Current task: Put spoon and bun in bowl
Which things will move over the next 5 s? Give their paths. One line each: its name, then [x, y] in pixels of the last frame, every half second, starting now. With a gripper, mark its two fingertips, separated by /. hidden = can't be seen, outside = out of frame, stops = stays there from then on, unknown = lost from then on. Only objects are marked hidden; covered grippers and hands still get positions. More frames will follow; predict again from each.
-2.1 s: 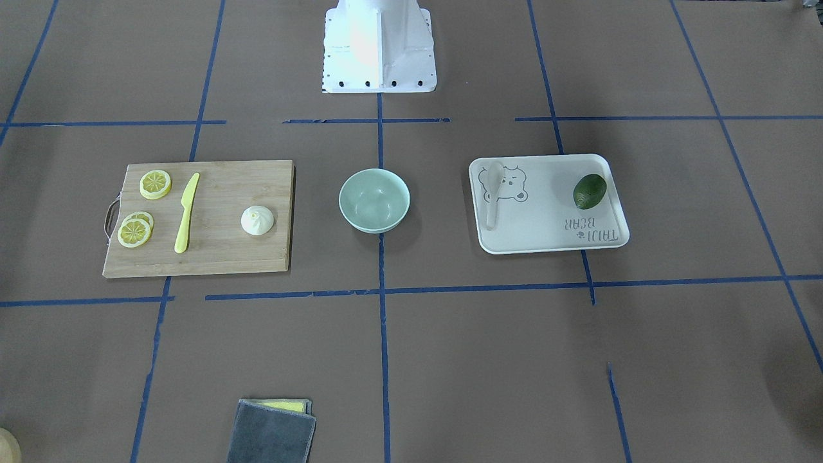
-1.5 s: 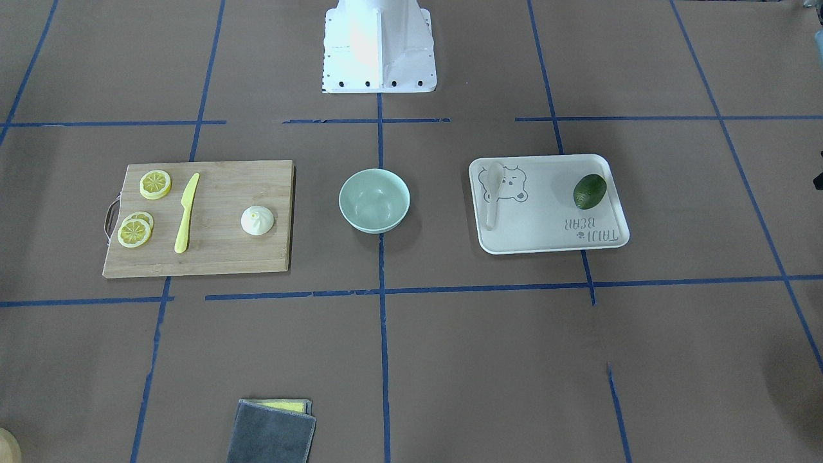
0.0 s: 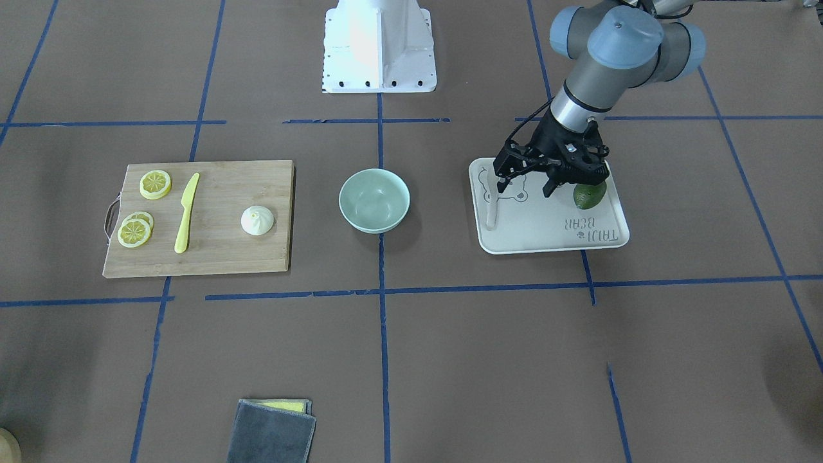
robot's left gripper: [544, 196]/[501, 192] [525, 200]/[486, 198] [517, 205]/[485, 204] [506, 208]/[478, 207] [504, 208]/[479, 206] [503, 212]/[479, 210] [501, 212]/[480, 211] [498, 212]/[482, 211] [493, 211]/[485, 211] [498, 213]/[490, 212] [500, 228]/[491, 228]
robot's right gripper: outside [21, 189]/outside [56, 191]/[3, 196] [69, 193]/[14, 199] [70, 193]/[16, 199] [70, 193]/[15, 199] [69, 193]/[15, 199] [70, 193]/[15, 199] [70, 193]/[15, 199] [73, 194]/[20, 198] [121, 190]/[69, 195]

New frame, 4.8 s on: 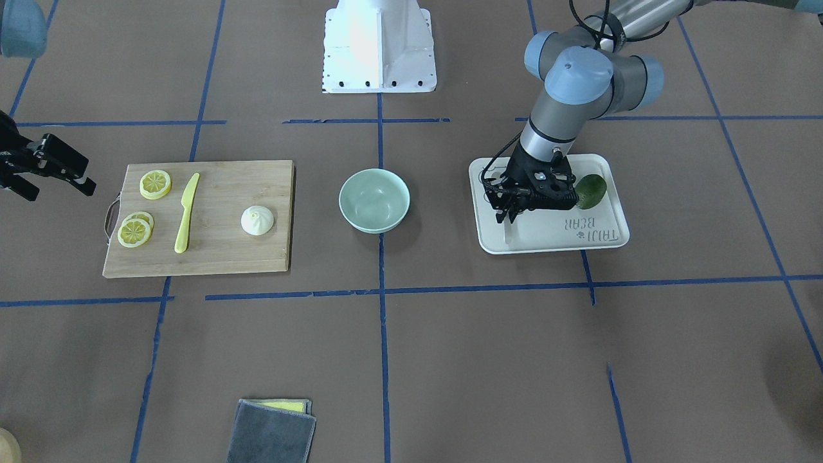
white spoon: [504, 205] [470, 210] [449, 210] [437, 207] [426, 203] [423, 203] [421, 202] [412, 200] [391, 204] [379, 209] [378, 212]
robot's left gripper: [505, 223]/[497, 222] [480, 229]/[472, 229] [445, 223]/[436, 224] [433, 220]/[425, 221] [432, 220]/[424, 221] [430, 219]/[422, 220] [427, 218]/[419, 219] [425, 217]/[416, 218] [393, 224]/[385, 225] [384, 220]/[376, 221] [383, 215]/[374, 217]
robot's right gripper: [92, 191]/[39, 196] [180, 192]/[128, 195] [255, 191]/[206, 193] [271, 207]/[223, 208] [276, 224]/[234, 225] [278, 228]/[236, 229] [277, 227]/[240, 228] [266, 228]/[257, 228] [254, 234]/[248, 234] [246, 235]/[242, 236] [244, 236]/[239, 236]

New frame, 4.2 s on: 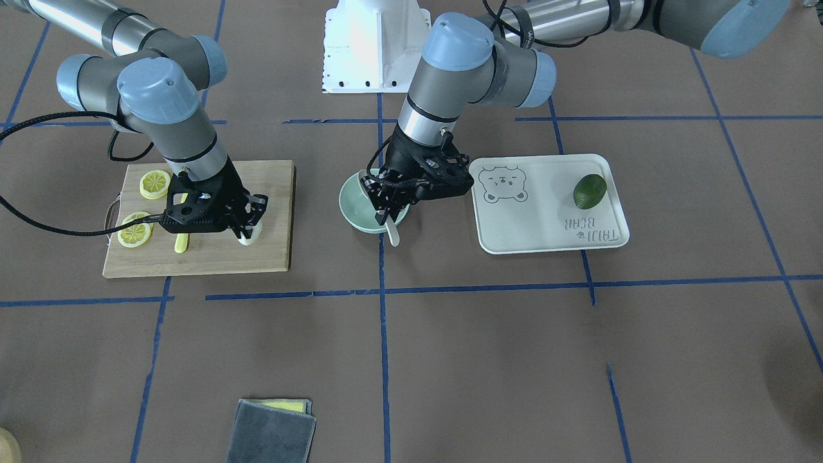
white bun: [248, 230] [245, 230] [243, 229] [252, 226] [313, 210] [356, 200] [380, 195] [387, 200] [390, 208] stops
robot's left gripper: [386, 224]/[378, 225] [383, 217]/[375, 218] [388, 213]/[367, 216] [410, 213]/[366, 217] [472, 209]/[423, 211] [568, 223]/[514, 224] [699, 232]/[635, 230] outside/[760, 222] outside outside outside
robot's right gripper: [249, 236]/[243, 236] [244, 236]/[240, 236] [244, 235]/[239, 235] [251, 234]/[247, 234] [303, 220]/[298, 220] [377, 201]/[373, 202] [386, 198]/[382, 199] [396, 197]/[367, 200] [400, 196]/[353, 202] [337, 205]/[286, 210] [221, 205]/[163, 210]

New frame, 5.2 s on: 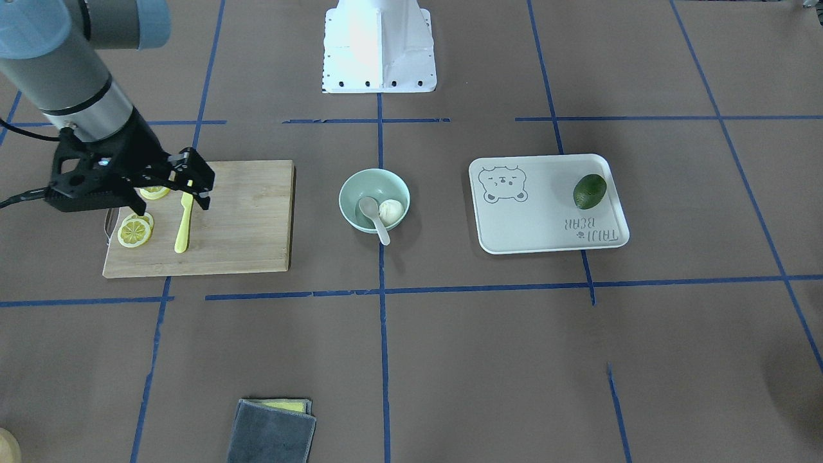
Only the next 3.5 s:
robot's right gripper: [166, 208]/[106, 215] [20, 194]/outside outside outside stops

